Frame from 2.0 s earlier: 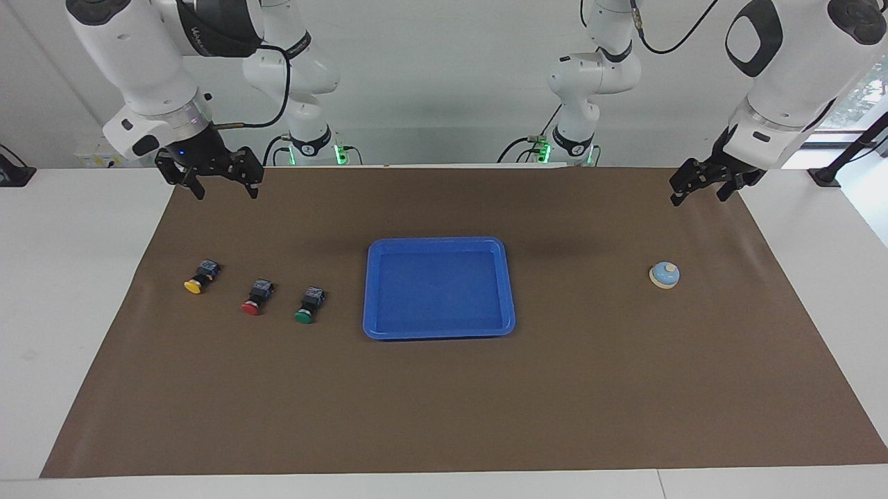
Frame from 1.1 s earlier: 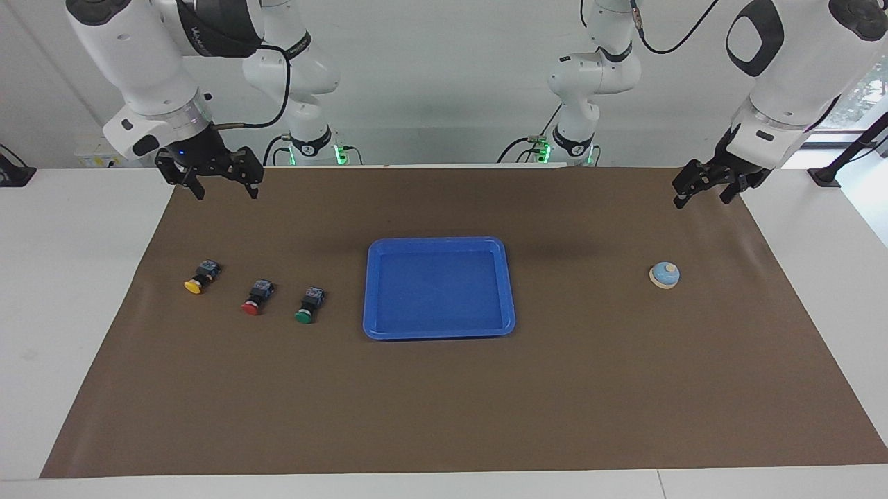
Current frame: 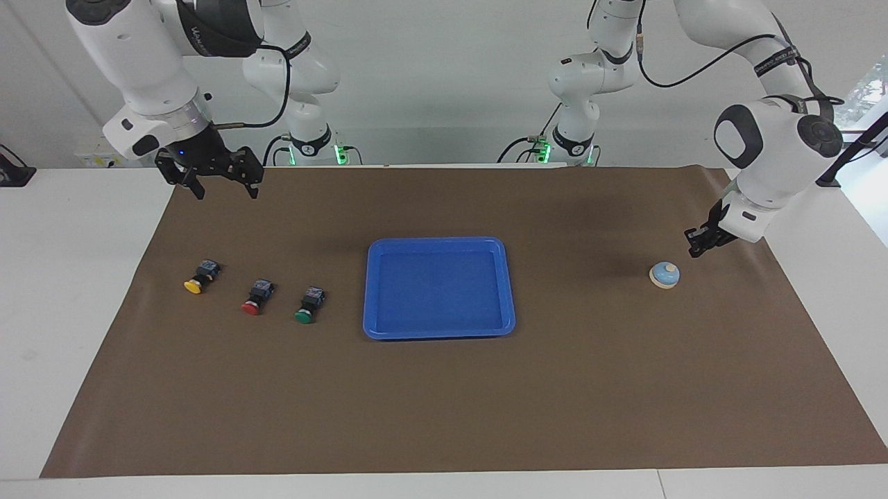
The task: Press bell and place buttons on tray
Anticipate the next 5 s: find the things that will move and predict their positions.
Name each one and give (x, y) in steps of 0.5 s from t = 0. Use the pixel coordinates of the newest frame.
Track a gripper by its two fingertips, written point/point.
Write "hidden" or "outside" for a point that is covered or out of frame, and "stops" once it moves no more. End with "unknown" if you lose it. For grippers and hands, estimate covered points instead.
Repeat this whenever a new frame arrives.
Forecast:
robot's left gripper: (697, 254)/(697, 254) (680, 264)/(681, 264) (674, 268)/(675, 268) (687, 248)/(708, 245) (687, 196)/(728, 191) (669, 195)/(711, 192) stops
robot's right gripper: (202, 194)/(252, 194) (202, 194)/(252, 194) (202, 194)/(252, 194) (202, 194)/(252, 194) (202, 194)/(252, 194) (202, 194)/(252, 194) (203, 194)/(252, 194) (226, 198)/(275, 197) (286, 243)/(327, 245) (287, 279)/(323, 286) (296, 301)/(329, 308)

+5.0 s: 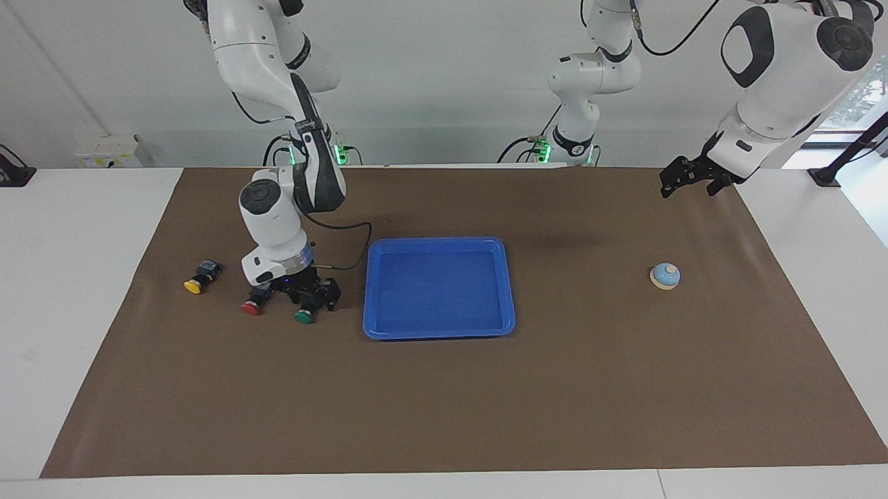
green push button: (308, 306) (311, 304) (333, 294) (390, 287) stops
red push button: (257, 297) (257, 297) (257, 297) (257, 297) (257, 297) (257, 297) (257, 297) (257, 297) (257, 297) (260, 296) (276, 293)
robot's right gripper: (296, 301)/(329, 308) (305, 306)/(321, 309) (328, 292)/(345, 294) (382, 288)/(398, 291) (387, 293)/(402, 296) (375, 288)/(401, 297) (308, 264)/(347, 276) (238, 276)/(276, 284) (242, 280)/(276, 287) (249, 294)/(277, 300) (263, 294)/(278, 297)

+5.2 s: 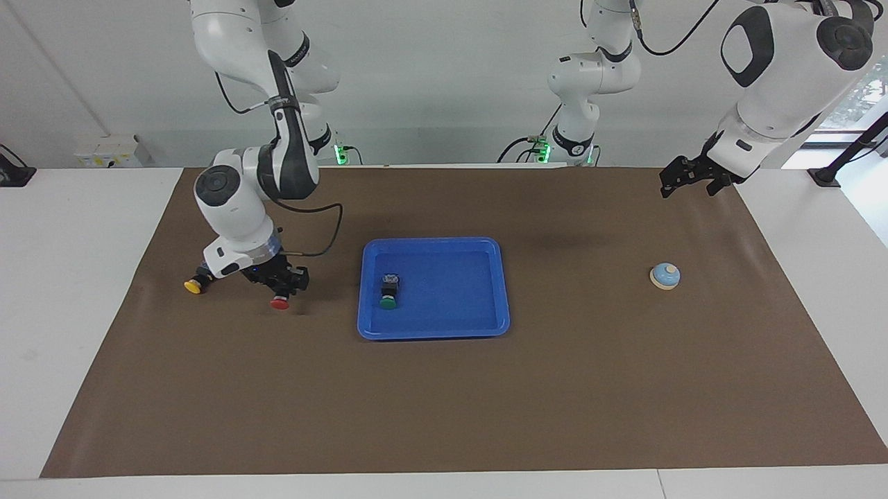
red push button: (282, 292) (383, 267) (417, 267) (426, 274) stops
yellow push button: (203, 276) (203, 276) (203, 276) (203, 276) (203, 276) (203, 276) (203, 276) (203, 276) (200, 275) (196, 275) (255, 272)
robot's right gripper: (278, 290)/(294, 293) (378, 265)/(396, 267) (414, 268)/(430, 271) (418, 272)/(435, 275) (389, 258)/(426, 267) (278, 261)/(319, 268) (187, 277)/(226, 282) (183, 275)/(219, 281) (177, 270)/(211, 276) (192, 276)/(207, 278) (220, 279)/(236, 280)

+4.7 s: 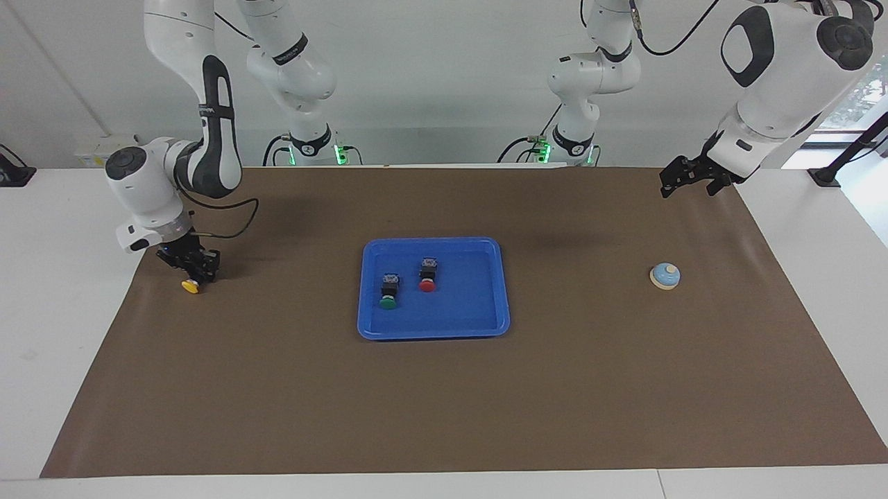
yellow push button: (197, 276) (294, 269) (401, 261) (458, 273) (467, 285) stops
robot's right gripper: (195, 277)/(210, 279) (261, 274)/(277, 276) (408, 253)/(425, 255) (458, 276)/(474, 277) (460, 287)/(475, 288) (457, 280)/(484, 281) (387, 260)/(429, 266) (292, 234)/(339, 233) (232, 178)/(281, 178) (226, 178)/(275, 178) (221, 179)/(271, 178)

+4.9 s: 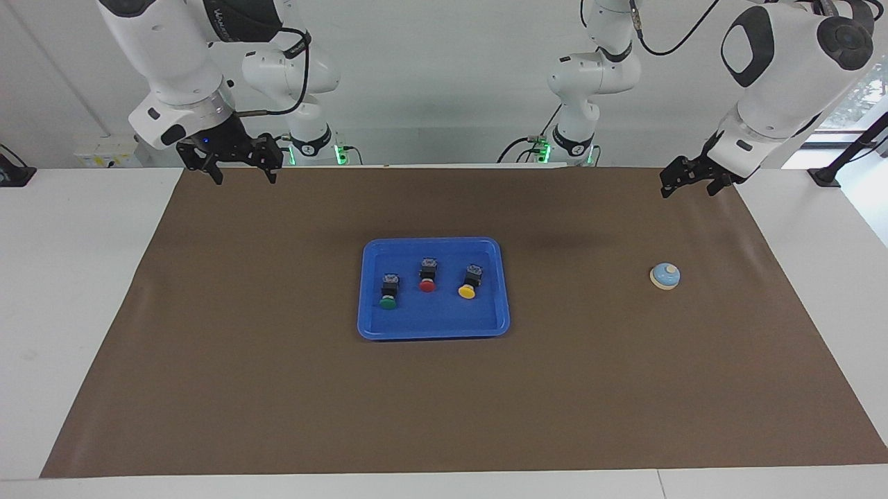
robot's left gripper: (668, 192)/(711, 189) (690, 201)/(718, 197) (705, 228)/(706, 227) (695, 259)/(696, 259) (685, 263)/(685, 263) (676, 267)/(677, 267) (698, 250)/(704, 249) (679, 218)/(716, 214) (668, 212)/(709, 209) (666, 208)/(708, 205) (670, 204)/(712, 202)

